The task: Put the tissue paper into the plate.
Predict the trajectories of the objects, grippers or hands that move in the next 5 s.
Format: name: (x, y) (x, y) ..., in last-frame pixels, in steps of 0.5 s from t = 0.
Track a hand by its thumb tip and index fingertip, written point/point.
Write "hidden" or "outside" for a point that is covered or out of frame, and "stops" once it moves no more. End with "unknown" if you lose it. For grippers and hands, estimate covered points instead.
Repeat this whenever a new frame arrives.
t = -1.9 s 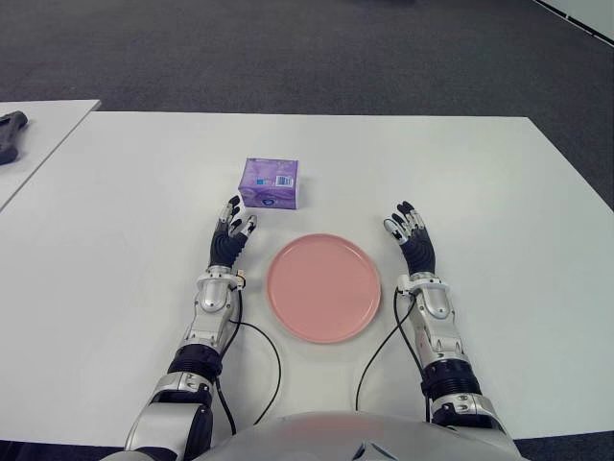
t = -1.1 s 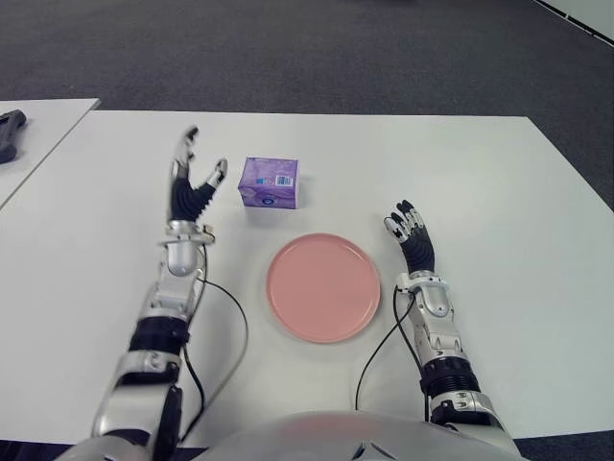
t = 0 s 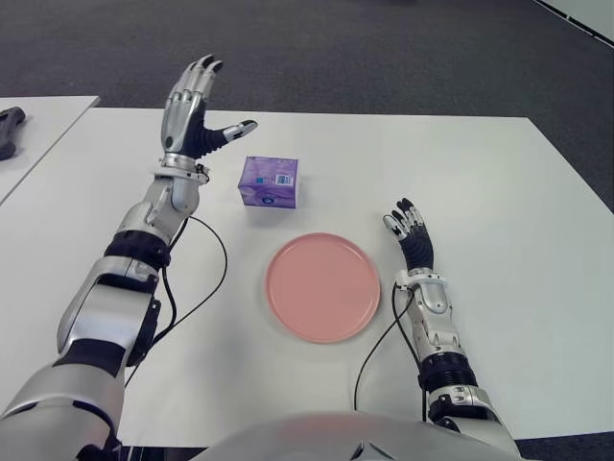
left robot hand: (255, 124)/(211, 57) (282, 152)/(255, 96) (299, 175)/(286, 129) (300, 188)/(294, 146) (297, 192)/(290, 150) (289, 196)/(283, 152) (283, 198)/(277, 154) (279, 198)/(275, 154) (276, 199)/(272, 154) (278, 203)/(275, 159) (282, 209)/(279, 167)

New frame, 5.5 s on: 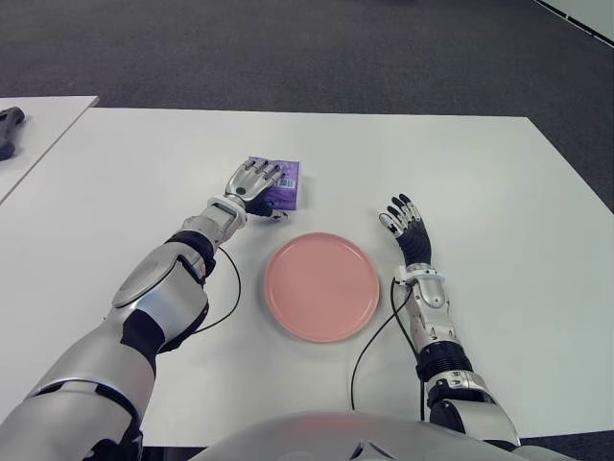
purple tissue pack: (272, 183) (272, 184) (272, 185) (271, 186) (271, 191) (272, 194) (272, 196) (272, 196) (271, 191) (276, 160) (296, 116)
left robot hand: (286, 215)/(283, 174) (286, 217)/(283, 175) (285, 218)/(284, 175) (281, 219)/(283, 176) (274, 216)/(282, 179) (278, 213)/(282, 181) (282, 213)/(282, 182) (282, 213)/(281, 182) (282, 207)/(280, 176) (288, 179)/(283, 143) (308, 141)/(301, 95)

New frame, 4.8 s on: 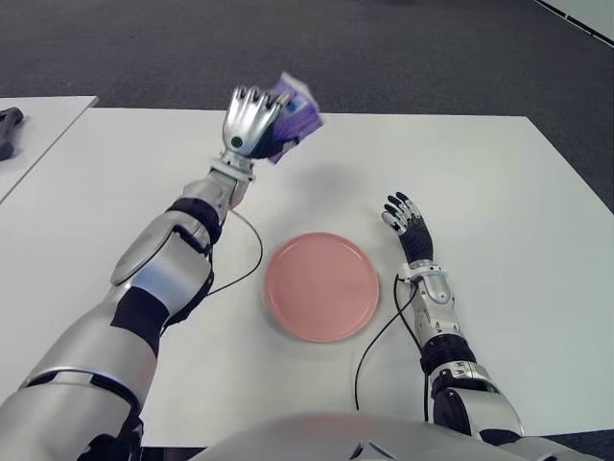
purple tissue pack: (284, 118) (315, 113) (345, 157) (330, 200) (315, 243) (312, 250) (309, 257) (312, 271) (317, 286) (319, 287) (317, 278)
left robot hand: (296, 142)/(290, 97) (325, 138)/(318, 92) (351, 184)/(355, 140) (332, 224)/(346, 185) (314, 263)/(338, 230) (311, 270)/(337, 237) (309, 277)/(337, 245) (310, 290)/(341, 258) (314, 304)/(345, 270) (318, 309)/(345, 271) (319, 307)/(342, 266)

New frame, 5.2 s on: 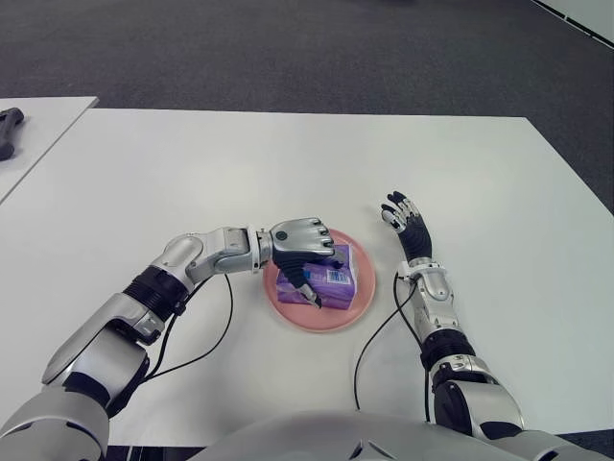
left robot hand: (319, 306)/(341, 264) (321, 304)/(342, 260) (320, 302)/(343, 257) (327, 260)/(356, 201) (312, 207)/(346, 145) (283, 147)/(319, 88) (266, 100)/(279, 65) (254, 124)/(244, 104) (251, 158)/(230, 134) (252, 182)/(227, 158) (251, 195)/(227, 170)

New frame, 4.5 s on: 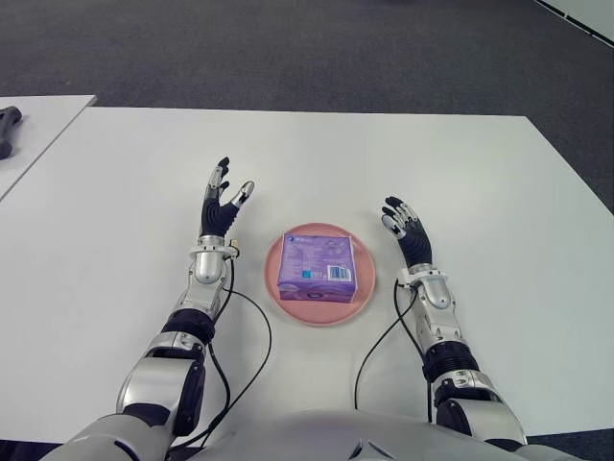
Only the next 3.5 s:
left robot hand: (252, 182)/(227, 158) (251, 195)/(227, 170) (256, 204)/(235, 180) (261, 209)/(242, 188) (264, 210)/(246, 193) (259, 206)/(242, 192) stops

